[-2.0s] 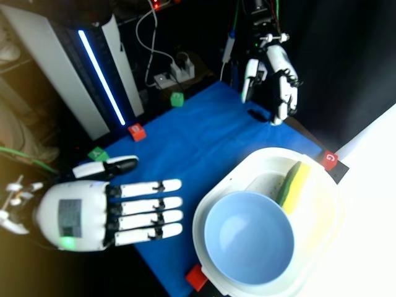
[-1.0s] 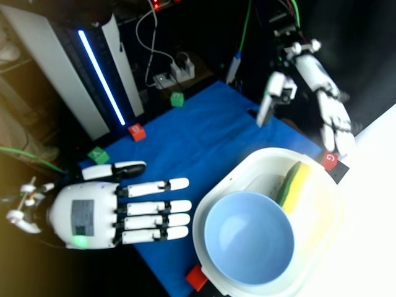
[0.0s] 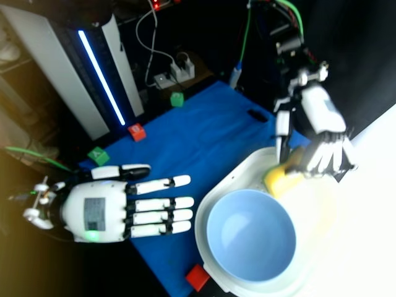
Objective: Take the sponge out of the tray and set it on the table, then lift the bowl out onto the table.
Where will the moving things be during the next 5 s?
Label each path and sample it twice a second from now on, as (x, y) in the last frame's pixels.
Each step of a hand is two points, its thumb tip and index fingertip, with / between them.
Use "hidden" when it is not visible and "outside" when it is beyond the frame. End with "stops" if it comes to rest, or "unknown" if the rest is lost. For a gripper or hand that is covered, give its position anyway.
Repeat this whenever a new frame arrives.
yellow and green sponge: (287, 174) (268, 132) (223, 109) (218, 121) (225, 130) (229, 135) stops
light blue bowl: (251, 235) (251, 235) (251, 235) (251, 235) (251, 235) (251, 235) (251, 235) (251, 235) (253, 238) (257, 242) (256, 248)
left robot hand: (150, 170)/(190, 179) (151, 162)/(191, 174) (151, 161)/(190, 170) (152, 166)/(190, 171) (148, 157)/(188, 156) (159, 156)/(202, 156) (190, 169)/(241, 178) (211, 185)/(269, 201) (217, 196)/(273, 216) (218, 204)/(268, 226) (222, 209)/(257, 227)
right robot hand: (281, 163)/(292, 171) (260, 116)/(277, 118) (217, 91)/(223, 96) (212, 102)/(220, 110) (216, 95)/(239, 109) (217, 91)/(254, 109) (215, 92)/(262, 109) (213, 94)/(264, 109) (212, 95)/(261, 110) stops

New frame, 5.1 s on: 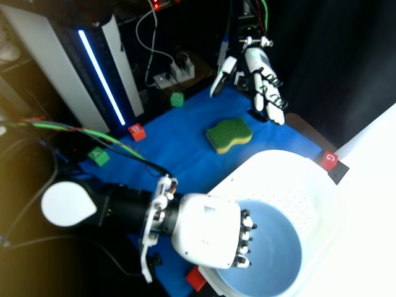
light blue bowl: (256, 249) (249, 246) (241, 236) (238, 230) (229, 220) (215, 164) (206, 155) (198, 146) (191, 139) (188, 139) (187, 139)
left robot hand: (223, 210)/(254, 226) (228, 199)/(256, 217) (241, 183)/(252, 198) (238, 174)/(247, 188) (228, 164)/(235, 179) (199, 119)/(213, 132) (178, 114)/(207, 127) (157, 109)/(201, 121) (135, 105)/(187, 115) (108, 104)/(138, 111) (86, 80)/(108, 78)
right robot hand: (212, 96)/(259, 110) (211, 97)/(258, 111) (210, 97)/(257, 111) (211, 97)/(258, 110) (212, 97)/(259, 110) (214, 96)/(261, 109) (215, 94)/(263, 106) (215, 92)/(264, 103) (215, 86)/(267, 101) (215, 66)/(274, 99) (220, 31)/(290, 63)

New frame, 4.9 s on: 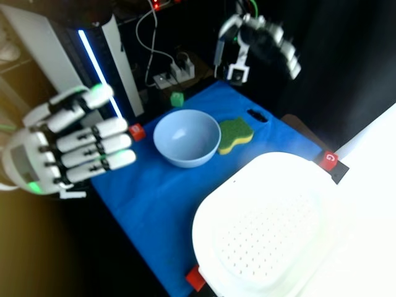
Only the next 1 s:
left robot hand: (88, 90)/(111, 90) (75, 38)/(93, 32) (99, 82)/(79, 43)
right robot hand: (220, 38)/(293, 77) (217, 2)/(275, 7) (228, 7)/(244, 21)

